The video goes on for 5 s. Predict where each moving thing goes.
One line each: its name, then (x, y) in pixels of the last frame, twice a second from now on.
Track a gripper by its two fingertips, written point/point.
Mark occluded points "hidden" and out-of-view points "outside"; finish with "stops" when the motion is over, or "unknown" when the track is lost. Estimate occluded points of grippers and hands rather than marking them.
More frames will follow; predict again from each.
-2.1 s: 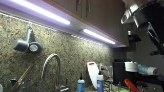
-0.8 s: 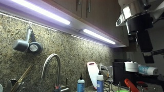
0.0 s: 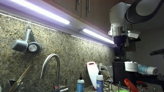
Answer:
gripper: (122, 57)/(119, 61) (116, 57)/(112, 61) (116, 57)/(112, 61) (117, 62)/(113, 67) (116, 66)/(111, 72) (113, 71)/(108, 77) (111, 78)/(106, 84) (111, 78)/(106, 84) (109, 76)/(104, 82) (106, 78)/(100, 83) (103, 79)/(98, 84)

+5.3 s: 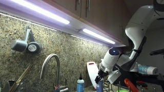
gripper: (102, 78)/(97, 83) (102, 80)/(96, 85) (102, 80)/(96, 84) (99, 76)/(93, 80) (98, 76)/(93, 81) (98, 76)/(93, 81) (104, 81)/(99, 87) (106, 84)/(101, 90) (104, 82)/(98, 87) (102, 81)/(97, 87) (101, 80)/(96, 85)

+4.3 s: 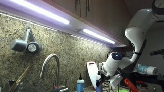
white squeeze bottle with purple-blue label: (99, 84) (99, 84) (98, 84) (98, 84) (96, 84) (95, 84) (95, 85) (96, 86) (100, 87) (103, 88) (104, 88)
gripper: (103, 81)/(98, 87) (101, 80)/(96, 85) (100, 82)/(96, 85) (100, 82)/(96, 85) (98, 82)/(95, 85) (97, 83)/(94, 87) (97, 83)/(94, 87) (97, 83)/(95, 88) (99, 84)/(98, 90) (103, 84)/(102, 90) (104, 84)/(104, 90)

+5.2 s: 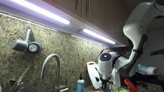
white squeeze bottle with purple-blue label: (104, 88) (99, 87) (97, 88) (101, 86) (102, 85) (102, 85) (101, 86) (100, 87) (100, 89) (100, 90) (100, 91)
gripper: (104, 84)/(104, 90) (100, 84)/(99, 90) (97, 85)/(96, 91) (101, 84)/(99, 89) (104, 83)/(101, 88) (103, 83)/(101, 88) (103, 83)/(101, 88) (101, 84)/(100, 89) (101, 85)/(100, 91) (101, 86)/outside (101, 86)/outside

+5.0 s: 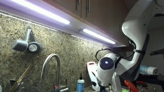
white squeeze bottle with purple-blue label: (100, 91) (101, 91) (103, 91) (107, 91) (110, 91) (110, 91) (111, 91) (109, 91) (106, 91) (105, 91) (105, 90)
gripper: (101, 86)/outside (101, 87)/outside (102, 88)/outside (104, 89)/outside (107, 89)/outside (108, 88)/outside (108, 89)/outside outside outside outside (110, 88)/outside

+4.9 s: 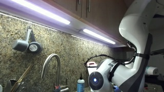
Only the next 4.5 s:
gripper: (109, 89)/outside (112, 86)/outside (113, 86)/outside (113, 86)/outside (114, 87)/outside (116, 85)/(123, 91) (117, 83)/(124, 89) (117, 84)/(125, 90) (118, 85)/(125, 91) (115, 91)/outside

